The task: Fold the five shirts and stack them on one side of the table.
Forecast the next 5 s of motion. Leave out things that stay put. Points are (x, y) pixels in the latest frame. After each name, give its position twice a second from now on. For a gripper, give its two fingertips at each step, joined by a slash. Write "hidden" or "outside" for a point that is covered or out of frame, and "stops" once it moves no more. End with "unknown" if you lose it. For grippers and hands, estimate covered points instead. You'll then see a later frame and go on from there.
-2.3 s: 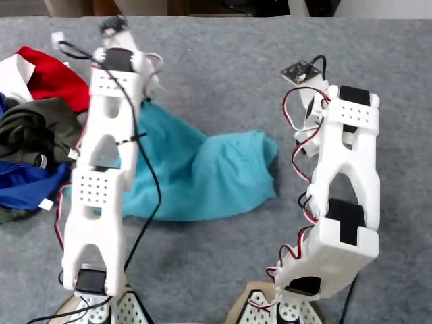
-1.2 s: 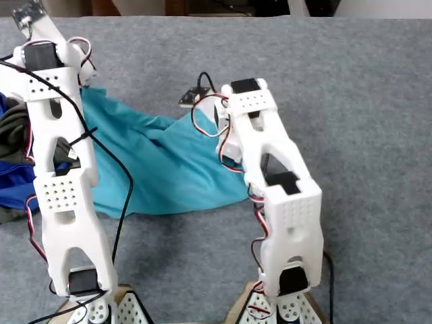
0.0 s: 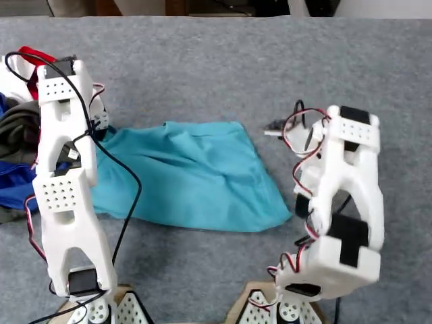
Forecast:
teal shirt: (185, 179) (185, 180) (186, 180) (187, 183) (188, 191) (189, 198) stops
left gripper: (99, 140)/(113, 134) (111, 143)/(122, 138) (123, 146)/(131, 143) (129, 152)/(135, 150) (110, 172)/(121, 168) (89, 188)/(104, 182) (65, 192)/(84, 182) (65, 192)/(84, 182) (65, 192)/(84, 182) (66, 191)/(85, 181) (72, 189)/(90, 180)
right gripper: (295, 213)/(302, 211) (276, 189)/(284, 188) (256, 166)/(267, 164) (243, 154)/(255, 152) (255, 186)/(265, 184) (266, 205)/(275, 203) (261, 172)/(275, 168) (222, 148)/(236, 143) (221, 157)/(230, 156) (237, 138)/(247, 135) (236, 138)/(247, 135)

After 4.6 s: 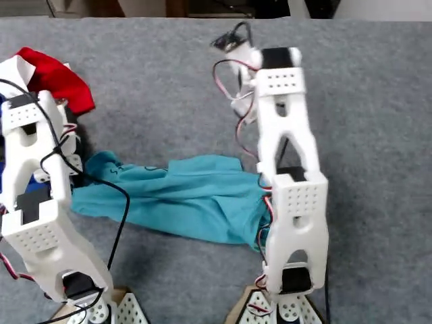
teal shirt: (188, 199) (188, 198) (189, 197) (189, 196) (189, 196) (188, 196) (188, 190) (186, 171) (186, 175) stops
left gripper: (67, 190)/(85, 180) (74, 189)/(91, 179) (80, 187)/(97, 179) (84, 186)/(100, 179) (82, 188)/(98, 181) (80, 189)/(97, 183) (78, 186)/(93, 180) (77, 171)/(85, 167) (81, 176)/(97, 168) stops
right gripper: (240, 133)/(251, 129) (235, 140)/(246, 136) (230, 146)/(241, 143) (226, 152)/(237, 149) (223, 155)/(233, 153) (220, 159)/(229, 157) (218, 143)/(225, 141) (220, 89)/(227, 86) (239, 127)/(248, 124) (271, 106)/(286, 101) (259, 112)/(272, 107)

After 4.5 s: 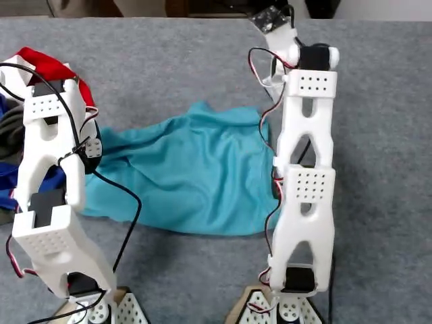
left gripper: (81, 174)/(98, 167) (82, 176)/(98, 169) (84, 179)/(99, 171) (81, 171)/(96, 162) (75, 157)/(91, 147) (85, 144)/(100, 136) (97, 129)/(114, 122) (106, 142)/(121, 137) (104, 137)/(119, 132) (101, 129)/(118, 124) (104, 130)/(120, 124)
right gripper: (271, 106)/(286, 101) (259, 112)/(272, 107) (246, 118)/(259, 114) (241, 113)/(252, 109) (242, 99)/(250, 96) (246, 114)/(256, 111) (245, 137)/(257, 133) (250, 141)/(262, 137) stops

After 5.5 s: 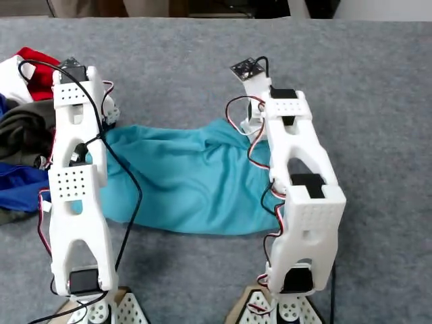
teal shirt: (182, 178) (182, 176) (182, 174) (183, 177) (192, 193) (198, 195) stops
left gripper: (105, 131)/(111, 129) (103, 123)/(110, 122) (101, 124)/(107, 123) (87, 137)/(94, 135) (91, 171)/(97, 170) (107, 188)/(113, 187) stops
right gripper: (251, 140)/(263, 136) (257, 136)/(267, 132) (267, 128)/(274, 126) (275, 123)/(281, 120) (274, 153)/(280, 150) (273, 192)/(279, 189) (301, 169)/(313, 163) (282, 181)/(296, 176) (280, 179)/(293, 175) (280, 178)/(291, 174) (286, 169)/(298, 164)

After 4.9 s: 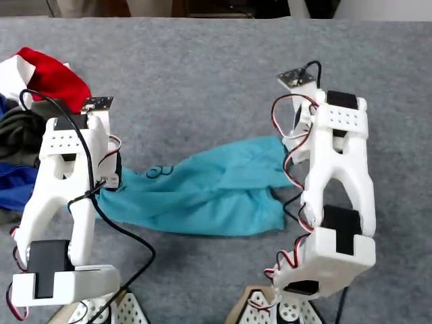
right gripper: (286, 168)/(298, 163) (284, 173)/(296, 169) (282, 178)/(294, 174) (280, 183)/(292, 179) (281, 185)/(288, 182) (283, 172)/(289, 170) (285, 162)/(291, 159) (284, 200)/(290, 197) (294, 203)/(305, 198) (291, 203)/(303, 197) (283, 205)/(296, 199)

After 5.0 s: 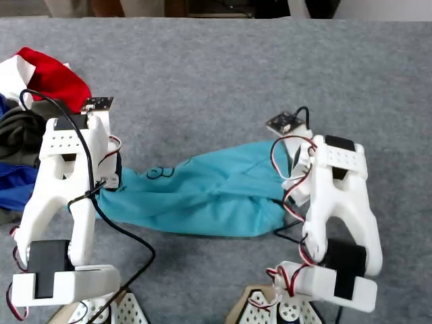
teal shirt: (199, 195) (199, 195) (199, 195) (198, 194) (195, 182) (209, 161) (226, 162) (237, 178) (227, 168) (200, 139) (197, 120)
left gripper: (104, 190)/(110, 189) (106, 196)/(112, 195) (107, 198)/(113, 198) (106, 193)/(112, 192) (94, 158)/(100, 157) (82, 122)/(88, 120) (52, 119)/(57, 117) (9, 133)/(12, 131) (18, 122)/(24, 120) (71, 79)/(77, 77) (76, 57)/(82, 55)
right gripper: (283, 205)/(296, 199) (281, 203)/(293, 198) (281, 200)/(290, 197) (284, 190)/(291, 187) (296, 145)/(302, 142) (343, 96)/(350, 92) (391, 74)/(396, 71) (425, 66)/(426, 65) (407, 51)/(414, 49) (330, 14)/(338, 11) (320, 0)/(328, 0)

